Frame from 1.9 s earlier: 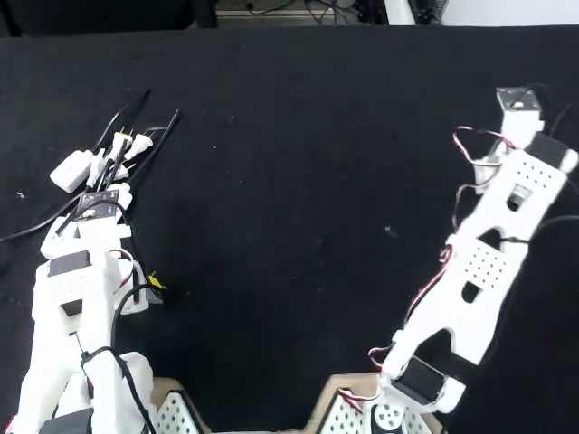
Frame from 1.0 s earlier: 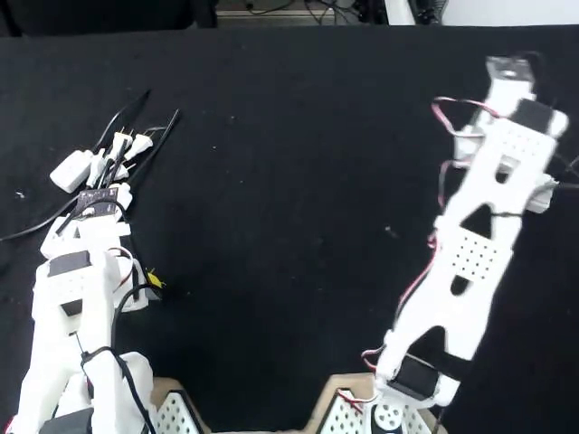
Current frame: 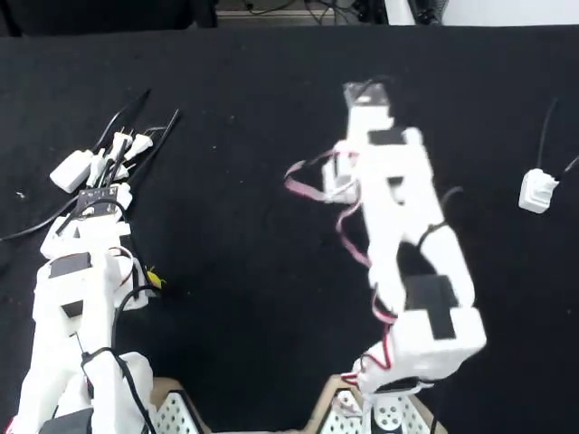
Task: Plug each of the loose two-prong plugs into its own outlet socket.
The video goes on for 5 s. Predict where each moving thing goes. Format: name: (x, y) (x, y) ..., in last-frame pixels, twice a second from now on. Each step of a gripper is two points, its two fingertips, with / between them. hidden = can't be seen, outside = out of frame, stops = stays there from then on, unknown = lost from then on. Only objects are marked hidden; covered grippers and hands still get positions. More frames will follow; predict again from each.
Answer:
left gripper: (101, 269)/(135, 269) (101, 269)/(135, 269) (74, 253)/(107, 246) (48, 240)/(78, 228) (39, 233)/(65, 220) (55, 244)/(80, 235) (73, 254)/(91, 248) (69, 256)/(82, 251) (28, 256)/(39, 251) (70, 238)/(83, 235) (120, 240)/(133, 239)
right gripper: (349, 193)/(378, 191) (344, 216)/(372, 215) (339, 233)/(367, 231) (337, 237)/(365, 234) (337, 237)/(365, 234) (337, 237)/(365, 234) (337, 237)/(365, 234) (337, 237)/(365, 234) (337, 237)/(365, 234) (351, 234)/(379, 235) (359, 233)/(387, 236)

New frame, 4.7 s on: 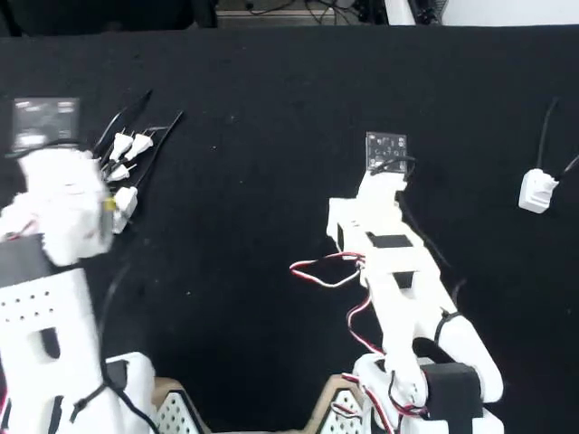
white outlet socket: hidden hidden (223, 279) (223, 279) (223, 279) (223, 279) (221, 278) (215, 272) (212, 269) stops
left gripper: (87, 231)/(100, 228) (142, 246)/(155, 247) (197, 262)/(210, 266) (198, 255)/(214, 259) (184, 249)/(203, 252) (187, 254)/(207, 258) (198, 260)/(217, 267) (178, 255)/(197, 259) (173, 254)/(193, 258) (193, 260)/(213, 267) (194, 257)/(214, 266)

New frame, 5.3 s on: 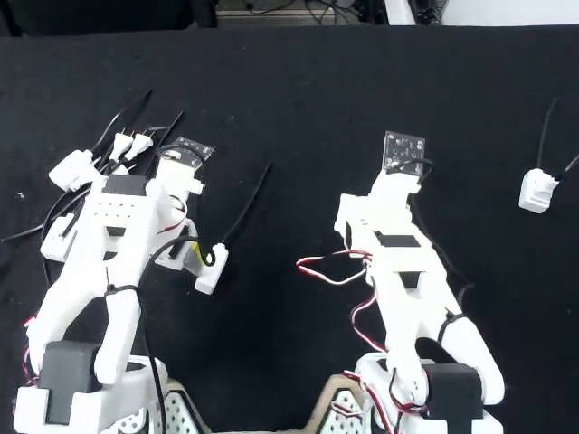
white outlet socket: (212, 269) (212, 269) (207, 269) (194, 261) (189, 258) (193, 263) (217, 268) (222, 271) (228, 275) (263, 290) (271, 294)
left gripper: (178, 249)/(196, 256) (209, 260)/(229, 272) (198, 254)/(216, 263) (168, 235)/(187, 241) (147, 230)/(166, 234) (149, 253)/(167, 257) (201, 275)/(218, 283) (187, 250)/(205, 257) (181, 252)/(198, 257) (215, 273)/(231, 280) (204, 247)/(222, 252)

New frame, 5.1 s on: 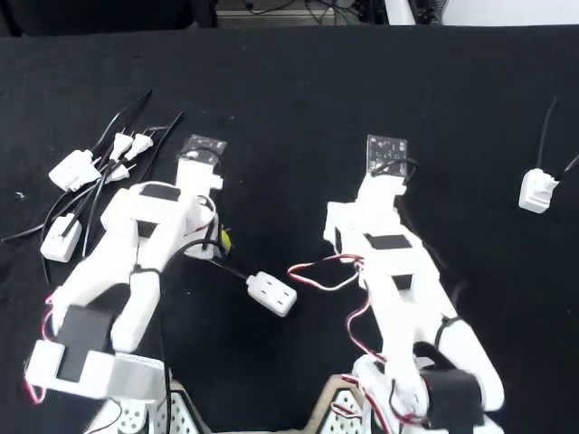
left gripper: (199, 240)/(217, 244) (198, 252)/(216, 256) (170, 255)/(188, 255) (118, 248)/(137, 240) (87, 243)/(106, 231) (87, 243)/(106, 231) (100, 241)/(122, 230) (89, 231)/(110, 221) (71, 218)/(92, 210) (52, 206)/(74, 199) (61, 205)/(79, 203)
right gripper: (353, 237)/(381, 239) (320, 265)/(344, 253) (303, 289)/(322, 269) (287, 310)/(299, 284) (279, 321)/(288, 293) (289, 316)/(295, 286) (295, 311)/(305, 279) (299, 289)/(313, 264) (303, 263)/(322, 246) (308, 237)/(330, 229) (308, 237)/(330, 229)

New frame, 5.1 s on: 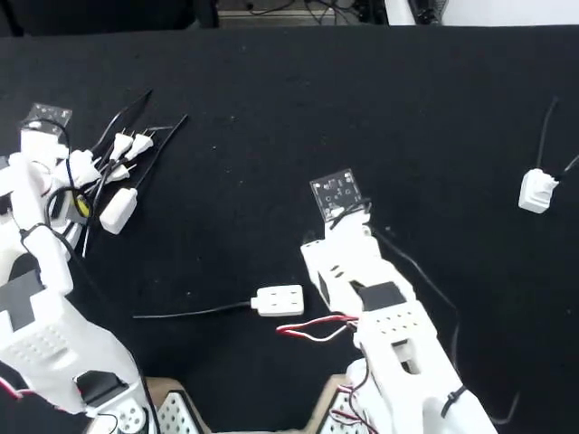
white outlet socket: (119, 210) (119, 210) (119, 210) (119, 210) (119, 210) (119, 210) (119, 210) (119, 210) (127, 214) (138, 220) (138, 220)
white two-prong plug: (120, 145) (120, 145) (119, 145) (119, 145) (118, 144) (116, 142) (114, 143) (117, 143) (141, 150) (155, 157) hidden
white two-prong plug: (139, 145) (139, 145) (139, 145) (139, 146) (139, 146) (139, 147) (135, 153) (123, 164) (125, 165) hidden hidden
white two-prong plug: (117, 173) (117, 173) (116, 174) (115, 174) (115, 175) (115, 175) (113, 176) (107, 180) (104, 183) hidden hidden
left gripper: (62, 204)/(81, 204) (70, 213)/(82, 216) (65, 215)/(77, 218) (61, 216)/(71, 219) (61, 212)/(72, 215) (79, 202)/(89, 207) (71, 204)/(80, 207) (63, 182)/(75, 184) (96, 170)/(110, 174) (128, 172)/(144, 177) (144, 160)/(161, 166)

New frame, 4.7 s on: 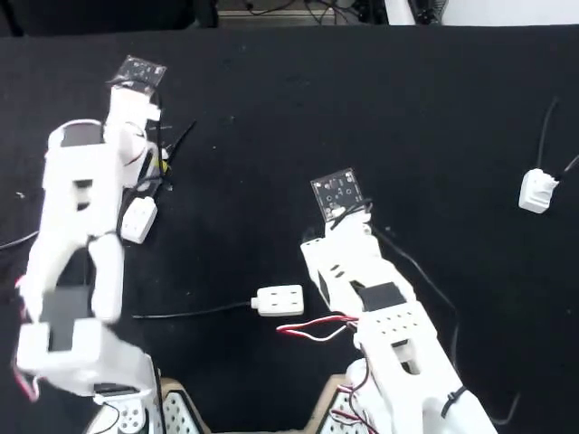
white two-prong plug: (157, 157) hidden hidden hidden hidden hidden hidden (333, 218) stops
left gripper: (142, 167)/(158, 173) (146, 156)/(162, 162) (149, 148)/(163, 154) (129, 140)/(140, 144) (128, 142)/(139, 146) (177, 152)/(192, 159) (236, 163)/(257, 173) (270, 178)/(296, 191) (206, 211)/(236, 224) (185, 244)/(214, 250) (175, 270)/(204, 269)
right gripper: (308, 233)/(330, 226) (308, 233)/(330, 226) (308, 233)/(330, 226) (308, 233)/(330, 226) (316, 231)/(339, 225) (343, 223)/(368, 221) (376, 213)/(402, 216) (396, 206)/(423, 213) (365, 211)/(396, 213) (346, 205)/(376, 203) (328, 203)/(358, 198)

